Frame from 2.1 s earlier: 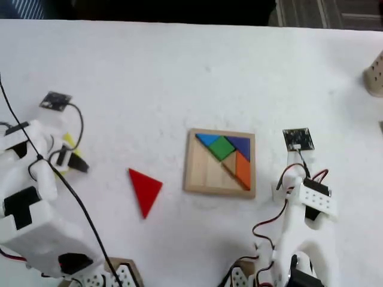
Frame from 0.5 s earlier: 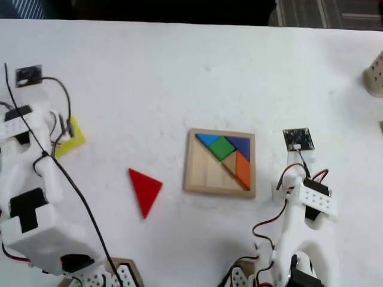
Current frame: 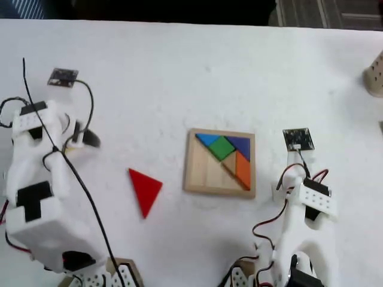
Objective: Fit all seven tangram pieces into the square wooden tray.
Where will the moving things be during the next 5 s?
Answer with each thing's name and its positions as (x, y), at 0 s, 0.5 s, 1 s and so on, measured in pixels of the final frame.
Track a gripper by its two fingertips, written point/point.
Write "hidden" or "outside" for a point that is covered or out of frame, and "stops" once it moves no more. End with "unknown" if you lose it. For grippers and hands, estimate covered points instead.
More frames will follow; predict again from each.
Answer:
yellow triangle tangram piece: (66, 135) (68, 133) (69, 132) (70, 131) (67, 129) (65, 127) (67, 130) (73, 141) (75, 146) stops
left gripper: (99, 146)/(59, 139) (92, 141)/(57, 131) (89, 144)/(57, 131) (83, 141)/(57, 131) (78, 134)/(56, 128) (77, 114)/(51, 119) (82, 123)/(53, 126) (96, 135)/(62, 136) (104, 136)/(64, 139) (107, 130)/(62, 137) (102, 140)/(65, 139)

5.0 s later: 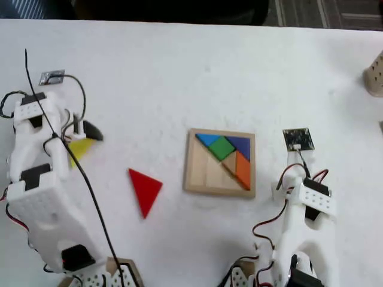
yellow triangle tangram piece: (76, 147) (75, 147) (74, 147) (74, 147) (72, 140) (72, 142) (72, 142) (71, 139) (71, 136) (72, 135) (72, 133)
left gripper: (102, 140)/(65, 139) (100, 140)/(65, 139) (97, 140)/(65, 139) (97, 141)/(65, 139) (83, 133)/(62, 135) (81, 136)/(62, 138) (98, 141)/(61, 138) (98, 140)/(62, 135) (98, 138)/(62, 134) (97, 134)/(63, 131) (97, 131)/(64, 127)

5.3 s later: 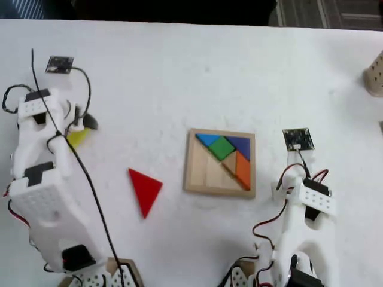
yellow triangle tangram piece: (73, 132) (73, 133) (73, 134) (71, 135) (69, 135) (81, 134) (123, 137) (159, 147) (181, 161) (197, 168) (201, 167)
left gripper: (97, 129)/(64, 126) (97, 130)/(64, 126) (97, 131)/(64, 127) (94, 133)/(62, 128) (91, 135)/(59, 128) (107, 134)/(73, 127) (150, 139)/(117, 128) (184, 150)/(153, 137) (203, 164)/(176, 149) (210, 172)/(189, 159) (194, 170)/(187, 164)

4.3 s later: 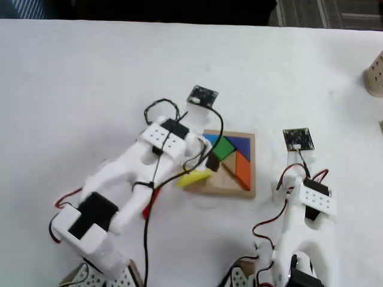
yellow triangle tangram piece: (194, 169) (200, 167) (201, 167) (201, 167) (202, 164) (200, 162) (200, 163) (201, 162) (202, 161) stops
left gripper: (215, 172)/(189, 157) (202, 173)/(188, 162) (194, 176)/(188, 170) (194, 187)/(188, 181) (201, 188)/(194, 182) (206, 181)/(199, 175) (190, 169)/(183, 163) (191, 177)/(184, 171) (192, 185)/(185, 179) (202, 189)/(195, 183) (203, 182)/(195, 176)

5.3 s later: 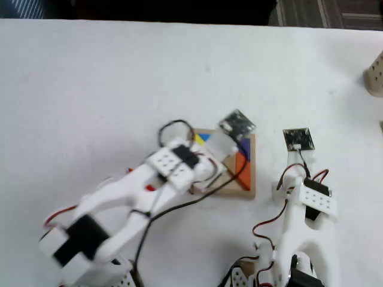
left gripper: (199, 182)/(192, 175) (151, 173)/(141, 169) (135, 188)/(119, 187) (123, 170)/(87, 175) (126, 171)/(97, 174) (141, 181)/(112, 177) (156, 186)/(120, 182) (157, 188)/(129, 181) (159, 181)/(131, 177) (128, 160)/(96, 164) (100, 147)/(66, 158)
right gripper: (287, 186)/(296, 186) (287, 186)/(296, 186) (286, 185)/(294, 185) (274, 183)/(283, 182) (247, 184)/(255, 181) (226, 184)/(235, 179) (226, 184)/(235, 179) (226, 184)/(235, 179) (226, 184)/(235, 179) (210, 188)/(220, 183) (185, 193)/(196, 185)

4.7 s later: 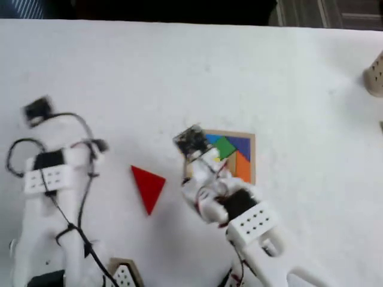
red triangle tangram piece: (148, 187) (147, 187) (145, 188) (144, 188) (145, 189) (146, 192) (147, 195) (150, 200) (154, 205) (151, 202) (143, 193)
left gripper: (108, 147)/(71, 157) (95, 146)/(63, 159) (82, 145)/(54, 161) (80, 145)/(52, 161) (81, 146)/(53, 161) (81, 146)/(53, 161) (81, 146)/(53, 161) (81, 146)/(53, 161) (81, 146)/(53, 161) (82, 146)/(55, 161) (86, 147)/(58, 161)
right gripper: (200, 191)/(209, 185) (176, 194)/(187, 184) (151, 196)/(165, 184) (143, 196)/(160, 182) (138, 196)/(160, 179) (137, 196)/(160, 178) (138, 196)/(160, 178) (140, 197)/(160, 179) (146, 204)/(163, 185) (152, 205)/(166, 188) (153, 191)/(166, 177)

